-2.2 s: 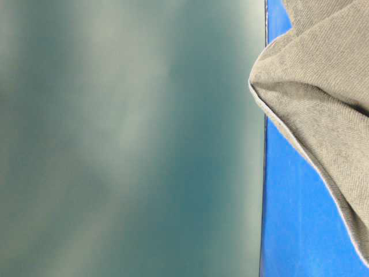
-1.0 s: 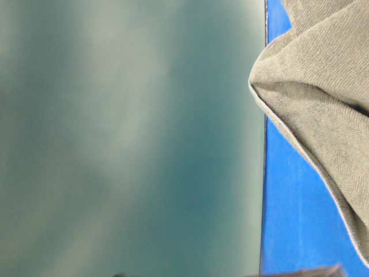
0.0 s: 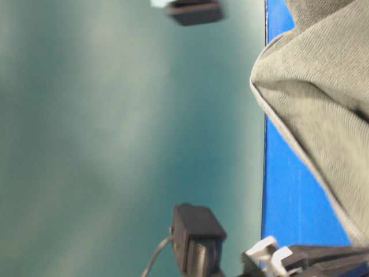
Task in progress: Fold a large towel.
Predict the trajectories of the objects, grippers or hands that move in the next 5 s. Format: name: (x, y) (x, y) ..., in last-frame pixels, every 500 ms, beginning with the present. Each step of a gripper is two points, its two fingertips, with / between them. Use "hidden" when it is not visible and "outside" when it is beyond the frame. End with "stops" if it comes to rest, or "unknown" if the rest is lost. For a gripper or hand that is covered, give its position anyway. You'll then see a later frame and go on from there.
large grey-beige towel: (331, 97) (261, 119) (202, 129) (150, 135) (151, 138) (190, 138) (221, 138) (251, 138) (279, 138) (304, 136) (328, 134)
left gripper: (368, 254)/(368, 249) (144, 263)/(140, 257) outside outside outside outside outside outside outside outside outside

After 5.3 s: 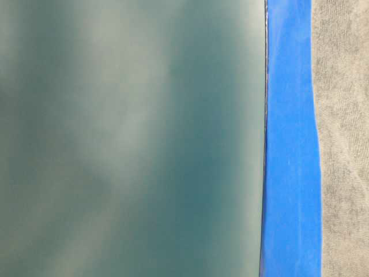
large grey-beige towel: (344, 133) (344, 133) (344, 133) (344, 133) (337, 134) (299, 137) (248, 142) (211, 164) (217, 68) (144, 9) (218, 48)
left gripper: outside outside (308, 276)/(305, 271) outside outside outside outside (14, 219)/(12, 205) outside outside outside
right gripper: outside outside outside outside outside outside outside (99, 69)/(103, 65) (101, 87)/(105, 84) (93, 24)/(97, 23) (153, 76)/(156, 73)

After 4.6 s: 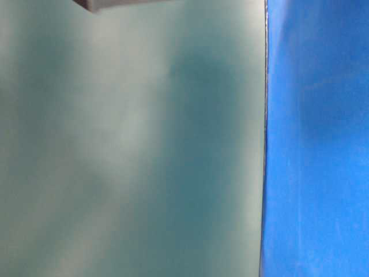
large grey-beige towel: (130, 2) (235, 57) (321, 101) (326, 99) (326, 99) (326, 99) (326, 99) (323, 99) (309, 98) (295, 97) (287, 97)
left gripper: outside outside outside outside (182, 195)/(172, 186) (146, 187)/(138, 178) (223, 156)/(220, 152) (267, 145)/(264, 141) (240, 147)/(238, 143) (213, 149)/(211, 145) (208, 167)/(204, 162)
right gripper: (92, 12)/(95, 10) (165, 89)/(168, 86) (221, 151)/(225, 146) (211, 148)/(215, 145) (127, 96)/(131, 93) (134, 25)/(139, 22) (244, 31)/(248, 27) (284, 38)/(288, 32) (254, 38)/(258, 33) (225, 38)/(228, 33) (208, 19)/(212, 14)

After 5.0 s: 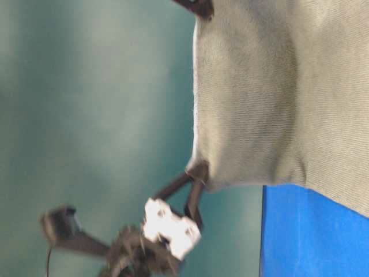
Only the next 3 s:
large grey-beige towel: (287, 97) (331, 115) (348, 114) stops
left gripper: (208, 167)/(204, 162) (354, 219)/(342, 210) outside outside outside outside outside

